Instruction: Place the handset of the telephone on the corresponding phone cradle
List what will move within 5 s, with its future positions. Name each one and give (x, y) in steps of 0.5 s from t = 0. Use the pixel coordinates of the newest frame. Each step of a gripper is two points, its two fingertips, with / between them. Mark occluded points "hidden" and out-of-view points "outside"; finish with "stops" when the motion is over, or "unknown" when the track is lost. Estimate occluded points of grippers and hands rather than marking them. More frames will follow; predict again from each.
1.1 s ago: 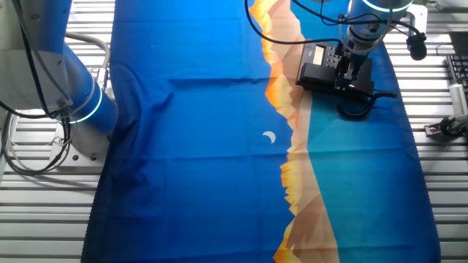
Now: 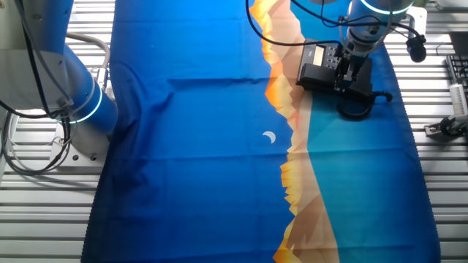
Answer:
gripper: (340, 76)/(338, 89) (340, 76)/(338, 89) (339, 77)/(337, 90) (339, 78)/(337, 91) (339, 78)/(337, 91) (339, 78)/(337, 91) (339, 77)/(337, 93) (340, 73)/(336, 95) (340, 70)/(337, 95) (343, 61)/(340, 88) (339, 58)/(339, 82)

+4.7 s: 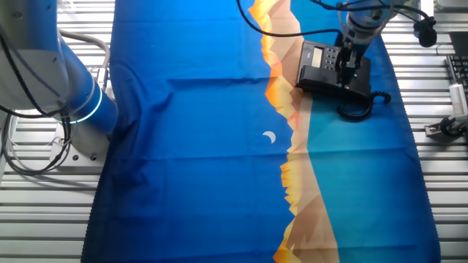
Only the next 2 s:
gripper: (341, 58)/(339, 85) (339, 60)/(340, 81) (337, 62)/(342, 79) (342, 69)/(342, 71) (348, 69)/(348, 69)

